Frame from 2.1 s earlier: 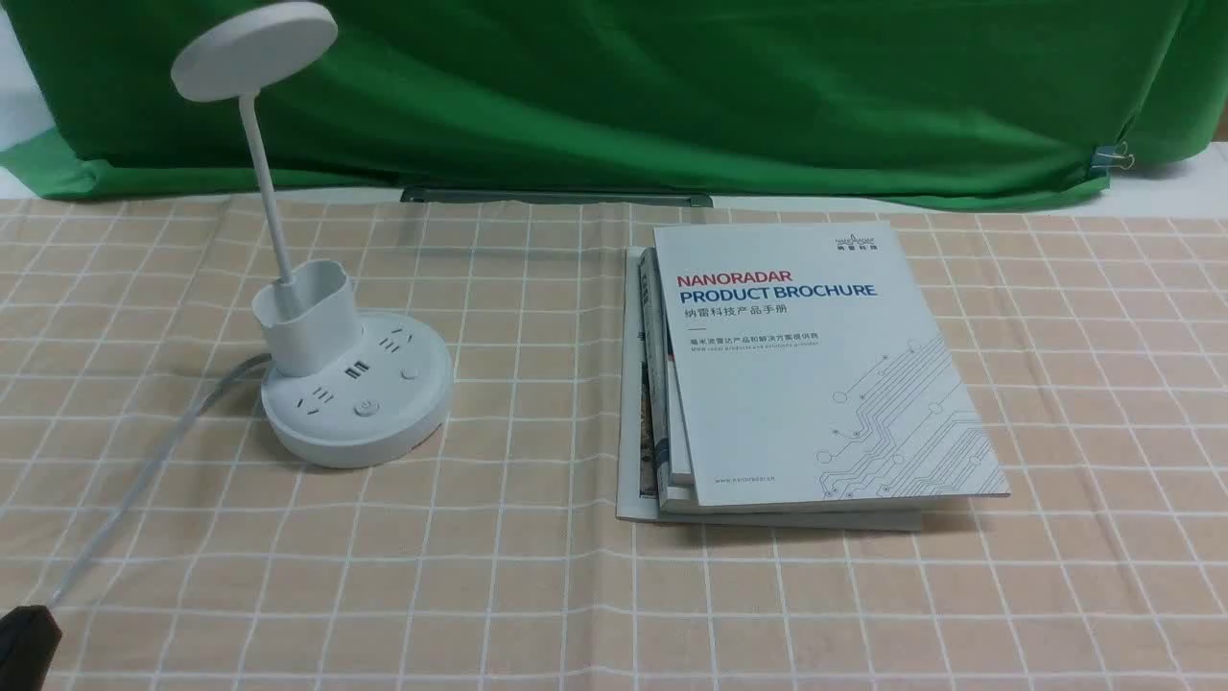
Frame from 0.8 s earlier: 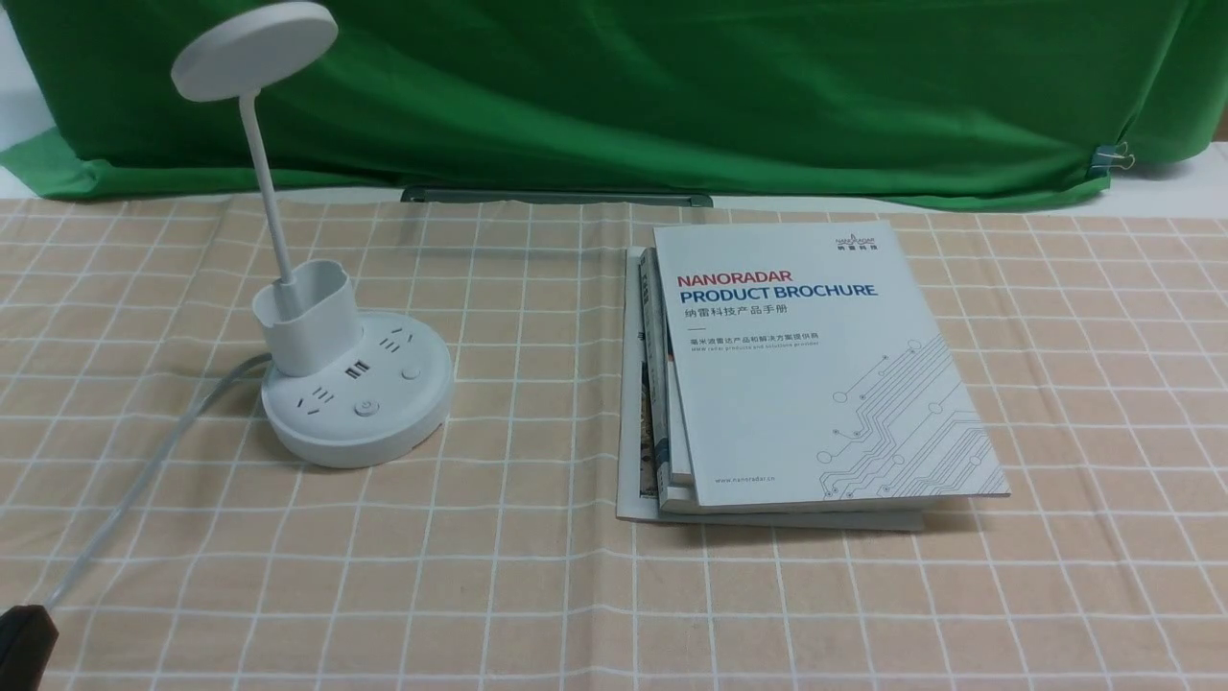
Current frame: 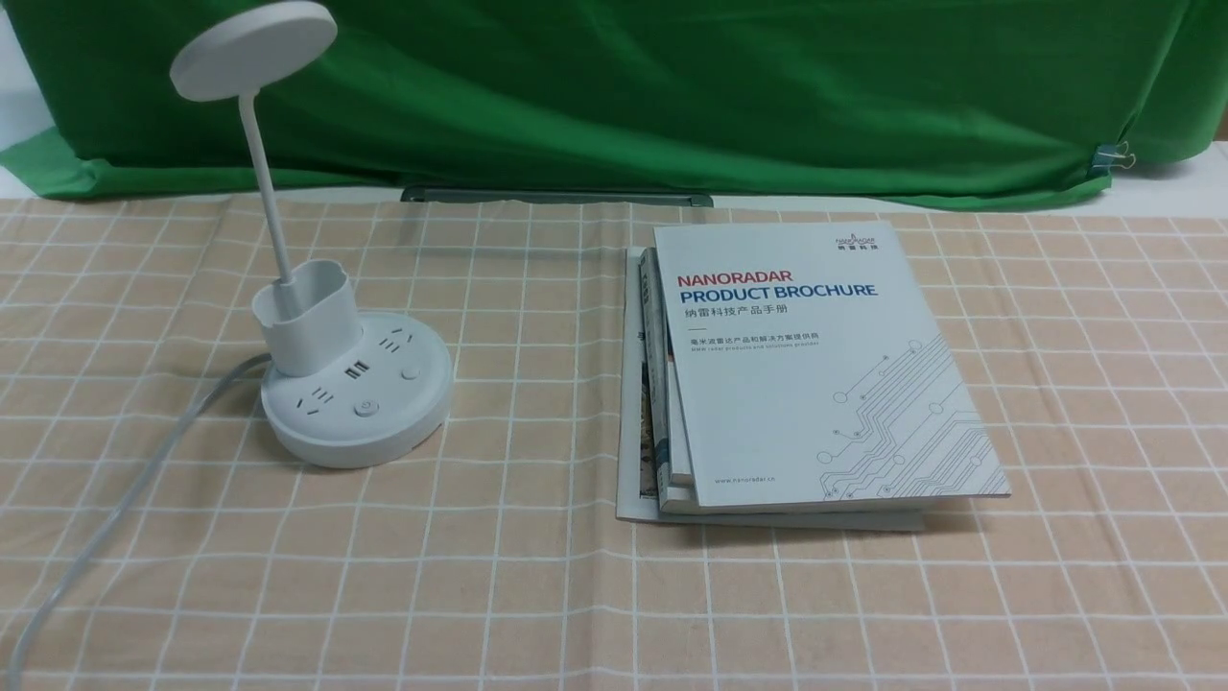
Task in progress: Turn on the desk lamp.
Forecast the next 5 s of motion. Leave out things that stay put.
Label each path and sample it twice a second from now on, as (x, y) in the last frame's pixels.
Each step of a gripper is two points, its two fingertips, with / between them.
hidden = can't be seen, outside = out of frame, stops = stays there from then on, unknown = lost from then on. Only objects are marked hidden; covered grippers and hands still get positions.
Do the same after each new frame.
robot's left gripper: outside (84, 350)/(85, 350) (476, 382)/(476, 383) (443, 368)/(443, 368) (434, 347)/(434, 347) (442, 352)/(442, 352) (446, 355)/(446, 355) (447, 354)/(447, 354) (446, 332)/(446, 332) (451, 349)/(451, 349) (449, 344)/(450, 344)

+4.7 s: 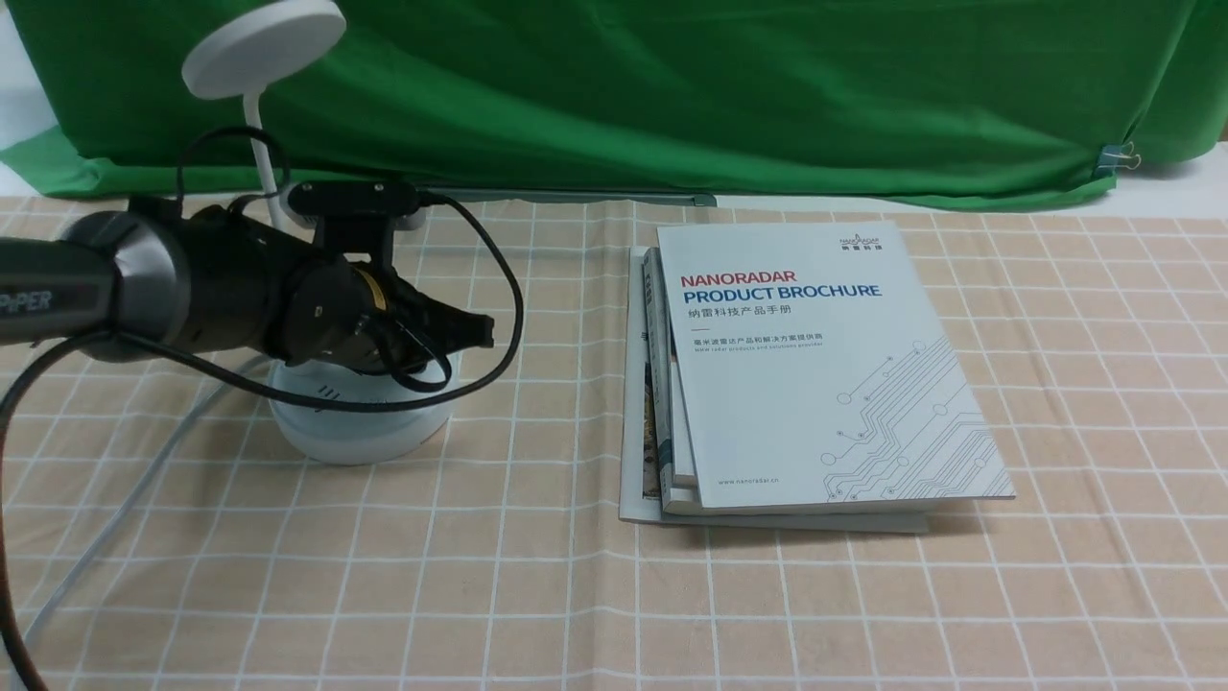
robot's left gripper: (453, 351)/(453, 351) (439, 334)/(440, 334) (441, 355)/(441, 355) (443, 369)/(443, 369) (454, 321)/(454, 321) (542, 369)/(543, 370) (400, 500)/(400, 501) (5, 470)/(5, 470) (5, 584)/(5, 584) (54, 613)/(54, 613) (55, 613)/(55, 613)

